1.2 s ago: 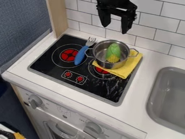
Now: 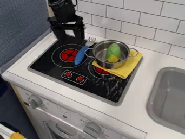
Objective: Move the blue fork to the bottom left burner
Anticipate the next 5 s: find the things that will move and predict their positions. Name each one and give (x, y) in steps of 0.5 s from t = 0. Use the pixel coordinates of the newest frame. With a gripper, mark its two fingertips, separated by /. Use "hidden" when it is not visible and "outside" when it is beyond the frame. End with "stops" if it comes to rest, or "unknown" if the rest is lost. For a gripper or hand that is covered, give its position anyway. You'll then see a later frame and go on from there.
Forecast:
blue-handled fork: (84, 51) (84, 51) (84, 51) (84, 51) (84, 51) (84, 51) (83, 49) (79, 45) (76, 41) (62, 49) (49, 57)
black robot gripper: (63, 41)/(81, 42) (66, 46)/(84, 48) (70, 50)/(87, 53) (72, 39)/(88, 40) (68, 37)/(84, 37) (74, 43)/(90, 45) (78, 45)/(92, 48) (77, 41)/(87, 43) (76, 37)/(82, 39) (62, 45)/(69, 47) (49, 53)/(55, 55)

